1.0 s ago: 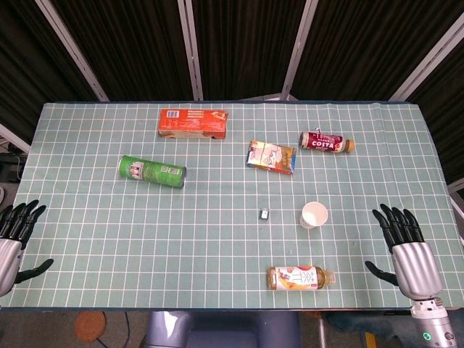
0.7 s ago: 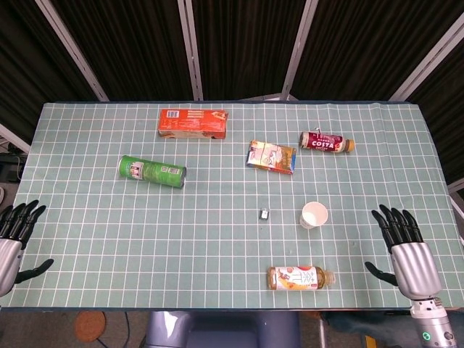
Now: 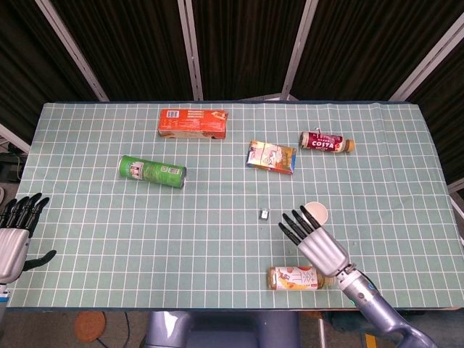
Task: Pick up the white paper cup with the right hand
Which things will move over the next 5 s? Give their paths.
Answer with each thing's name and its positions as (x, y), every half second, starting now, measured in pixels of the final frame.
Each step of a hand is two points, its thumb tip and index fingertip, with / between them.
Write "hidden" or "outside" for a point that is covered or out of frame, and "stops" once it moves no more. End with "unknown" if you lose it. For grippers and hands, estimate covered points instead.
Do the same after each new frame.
white paper cup: (313, 215) (314, 215) (318, 214) (324, 216) (312, 219) (292, 232) (287, 242) (295, 242) (296, 241) (294, 245) (289, 236)
right robot hand: (298, 250)/(279, 223) (302, 246)/(270, 221) (335, 232)/(294, 209) (329, 227)/(301, 211) (315, 231)/(290, 212) (296, 243)/(273, 220) (290, 249)/(266, 226) (293, 256)/(263, 236) (300, 257)/(264, 242) (300, 256)/(268, 245) (286, 247)/(260, 229)

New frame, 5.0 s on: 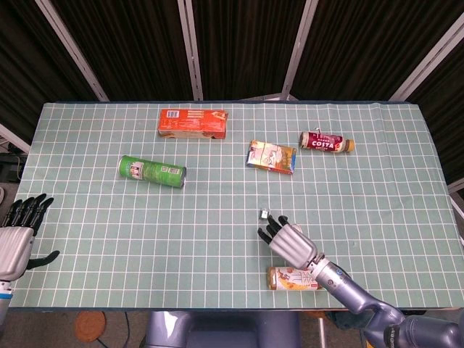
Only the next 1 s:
white paper cup: (289, 236) (270, 200) (263, 201)
right robot hand: (286, 247)/(260, 229) (265, 210)/(258, 181) (258, 208)/(254, 179)

